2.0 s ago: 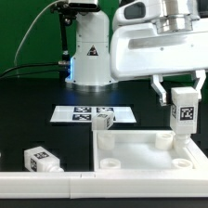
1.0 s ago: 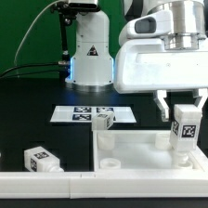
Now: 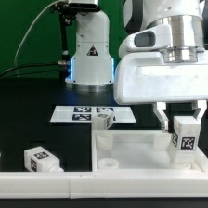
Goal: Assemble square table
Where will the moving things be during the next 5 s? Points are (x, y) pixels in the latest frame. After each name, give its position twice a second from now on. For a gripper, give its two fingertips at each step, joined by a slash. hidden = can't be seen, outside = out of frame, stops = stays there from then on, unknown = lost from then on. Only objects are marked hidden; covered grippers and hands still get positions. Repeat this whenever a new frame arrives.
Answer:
white table leg with tags: (185, 142) (182, 143) (182, 143) (181, 143) (180, 143) (183, 143) (183, 143) (182, 143) (184, 143) (188, 143) (187, 143)
gripper: (174, 131)/(191, 130) (167, 130)/(198, 129) (163, 130)/(205, 128) (166, 130)/(195, 129) (172, 128)/(192, 131) (179, 128)/(196, 133) (187, 128)/(199, 135) (167, 125)/outside (171, 127)/outside (178, 128)/outside (181, 127)/(201, 128)

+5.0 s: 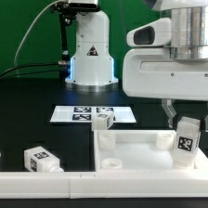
gripper: (181, 127)/(201, 128) (182, 126)/(194, 131) (184, 125)/(201, 131) (182, 123)/outside (165, 132)/outside (175, 132)/(199, 131) (175, 130)/(193, 133) (181, 129)/(189, 135) (175, 129)/outside (171, 132)/outside (179, 133)/outside

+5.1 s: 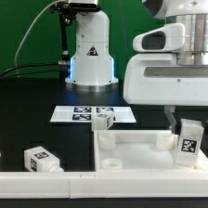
gripper: (181, 133)/(204, 133) (180, 132)/(196, 136) (182, 132)/(192, 137) (169, 132)/outside (170, 134)/outside (179, 134)/(201, 135) (183, 131)/(198, 136) (187, 132)/(196, 138) (172, 130)/outside (167, 133)/outside (175, 134)/(205, 135)

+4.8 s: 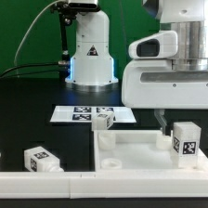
white square tabletop: (143, 152) (143, 152) (143, 152) (142, 148) (142, 151) stops
gripper: (170, 134)/outside (179, 134)/(198, 136) (189, 132)/(201, 138) (198, 134)/(198, 141) (197, 135)/(196, 142) (200, 109)/(206, 123) (197, 111)/(206, 125) (169, 100)/(193, 109) (155, 105)/(188, 111) (116, 112)/(151, 114) (107, 112)/(141, 114)

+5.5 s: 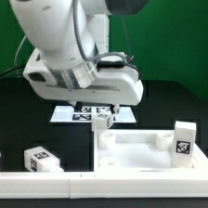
white table leg with tags: (103, 120) (103, 120) (103, 120) (103, 120) (102, 120) (100, 121) (107, 109) (114, 97) (118, 90) (113, 106) (114, 123)
gripper: (82, 109)/(113, 111) (81, 113)/(110, 116) (85, 113)/(113, 115) (85, 115)/(111, 119) (88, 116)/(112, 121) (94, 117)/(105, 119) (100, 93)/(113, 93) (101, 92)/(115, 92) (110, 81)/(127, 80) (104, 98)/(122, 97) (106, 112)/(125, 112)

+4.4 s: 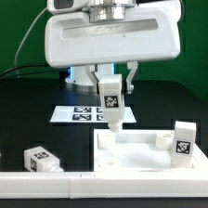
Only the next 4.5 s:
white table leg with tags: (112, 102) (114, 121) (113, 131) (109, 133) (110, 138) (113, 140) (116, 139) (116, 139) (115, 140) (113, 140)
gripper: (104, 92)/(122, 91) (107, 112)/(126, 112) (108, 119)/(127, 119) (101, 123)/(119, 124) (104, 130)/(123, 131) (104, 130)/(123, 131) (92, 127)/(132, 128) (96, 128)/(139, 129) (97, 131)/(132, 132) (103, 132)/(119, 135)

